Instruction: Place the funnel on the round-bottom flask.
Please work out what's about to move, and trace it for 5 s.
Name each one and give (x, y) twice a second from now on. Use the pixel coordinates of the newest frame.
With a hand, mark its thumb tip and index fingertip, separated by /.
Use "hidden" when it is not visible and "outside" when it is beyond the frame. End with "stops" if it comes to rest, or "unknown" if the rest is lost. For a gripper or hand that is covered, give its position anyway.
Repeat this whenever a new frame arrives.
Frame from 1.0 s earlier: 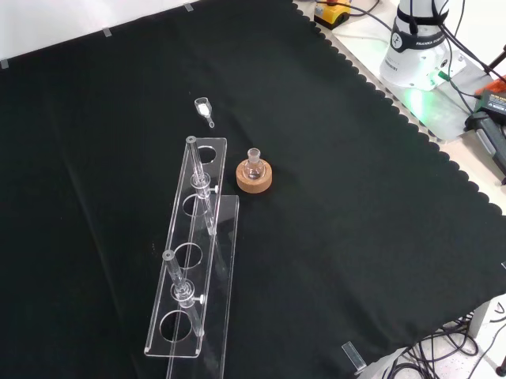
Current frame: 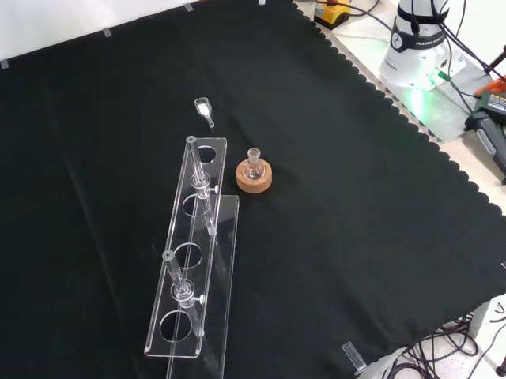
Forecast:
translucent plastic funnel: (262, 2) (255, 6) (245, 15) (247, 49) (256, 78) (259, 87) (266, 112) (261, 121) (257, 120) (254, 120) (252, 118)
white and black robot hand: outside outside (244, 13)/(226, 19) (252, 48)/(234, 51) (263, 83)/(244, 81) (268, 93)/(247, 91) (274, 122)/(252, 118) (269, 132)/(249, 127) (264, 133)/(245, 126) (259, 134)/(241, 126) (257, 133)/(239, 125)

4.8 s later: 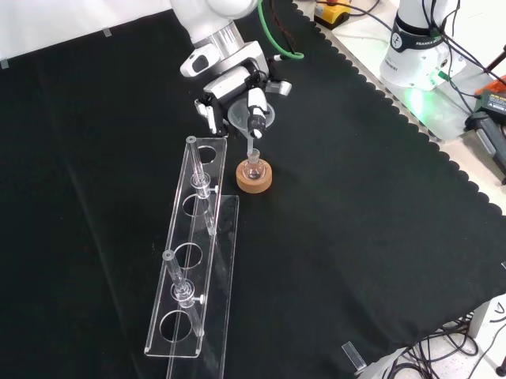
translucent plastic funnel: (251, 119) (253, 116) (254, 113) (256, 117) (256, 124) (254, 129) (253, 135) (256, 141) (258, 147) stops
white and black robot hand: (256, 134)/(239, 126) (258, 132)/(240, 124) (259, 130)/(241, 122) (260, 133)/(242, 126) (260, 139)/(243, 133) (257, 144)/(242, 140) (254, 145)/(239, 146) (253, 145)/(237, 152) (251, 145)/(234, 157) (250, 137)/(220, 154) (242, 97)/(199, 115)

